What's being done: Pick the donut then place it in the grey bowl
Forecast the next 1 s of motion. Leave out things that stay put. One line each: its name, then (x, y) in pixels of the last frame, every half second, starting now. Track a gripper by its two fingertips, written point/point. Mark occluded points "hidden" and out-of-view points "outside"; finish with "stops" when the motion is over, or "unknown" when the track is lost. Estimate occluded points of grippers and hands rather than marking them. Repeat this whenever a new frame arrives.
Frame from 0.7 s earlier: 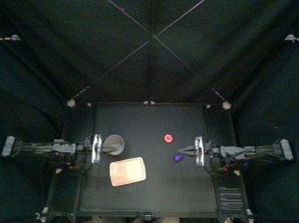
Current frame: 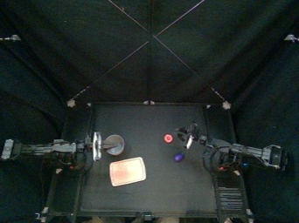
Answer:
right gripper: (176, 134)/(175, 129) (170, 139)/(171, 129) (165, 142)/(164, 130)

